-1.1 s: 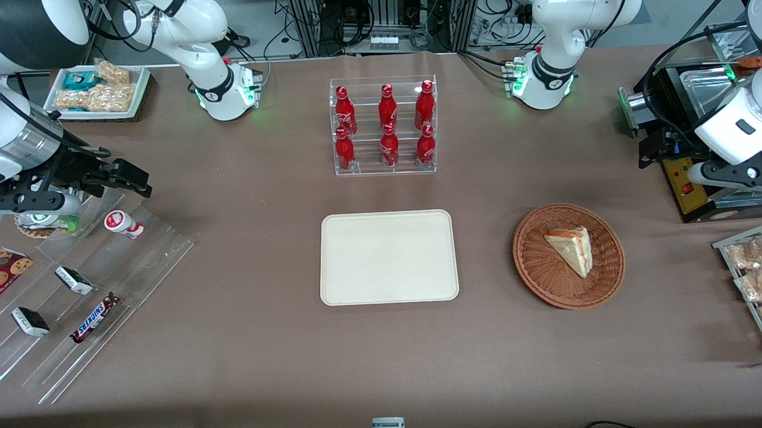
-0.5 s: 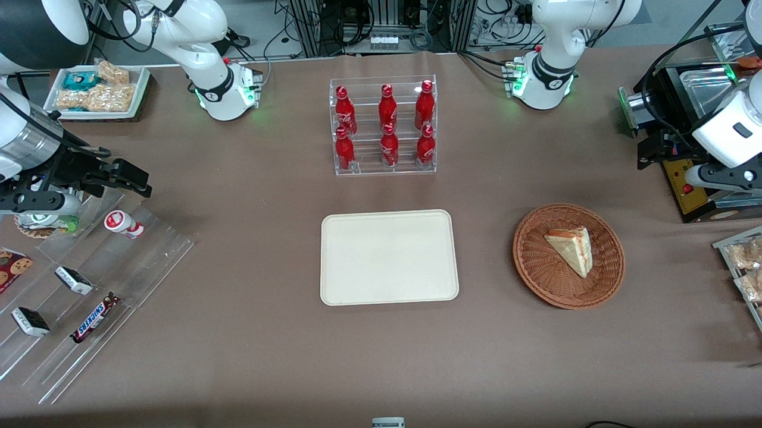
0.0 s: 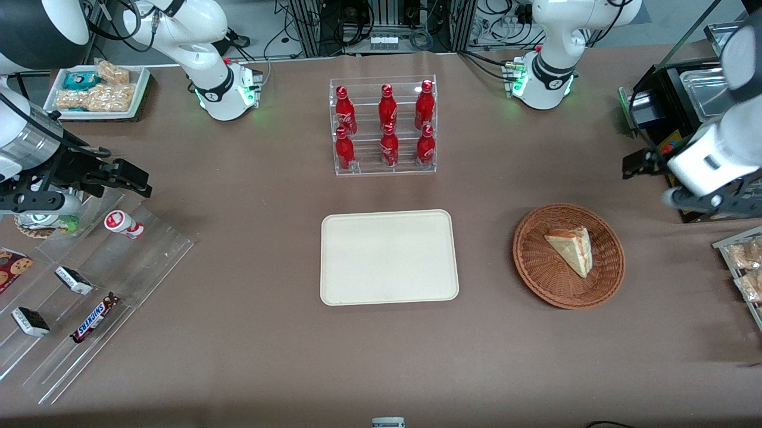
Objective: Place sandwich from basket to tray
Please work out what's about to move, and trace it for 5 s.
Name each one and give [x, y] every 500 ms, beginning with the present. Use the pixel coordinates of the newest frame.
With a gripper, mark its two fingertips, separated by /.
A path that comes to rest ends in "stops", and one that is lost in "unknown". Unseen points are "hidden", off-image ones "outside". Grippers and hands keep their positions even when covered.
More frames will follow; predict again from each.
triangular sandwich: [573, 250] [573, 250] [573, 250] [573, 250] [567, 251] [520, 252] [423, 261] [386, 257] stops
gripper: [625, 177]/[671, 182] [589, 220]/[628, 221] [571, 242]/[600, 227] [566, 250]/[585, 229] [573, 245]/[579, 237] [518, 245]/[522, 242] [416, 248]/[421, 246] [385, 244]/[390, 243] [377, 249]/[394, 247] [389, 234]/[427, 226] [485, 244]/[523, 229]

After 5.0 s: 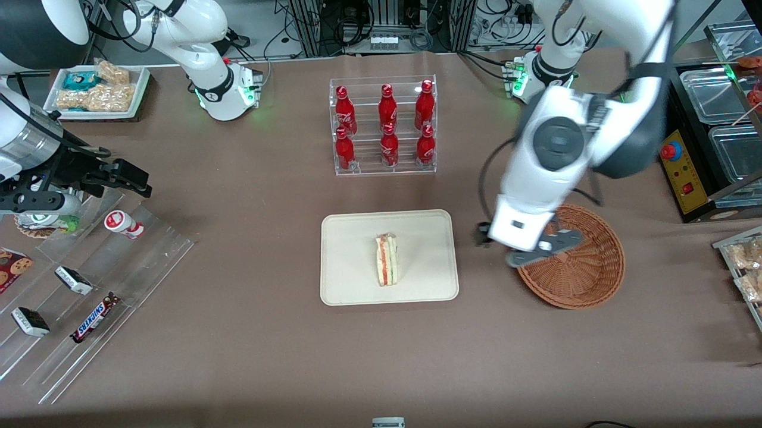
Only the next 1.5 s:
gripper: [485, 244]/[523, 229] [578, 218]/[620, 208] [620, 180]/[668, 179] [632, 170]/[682, 174]

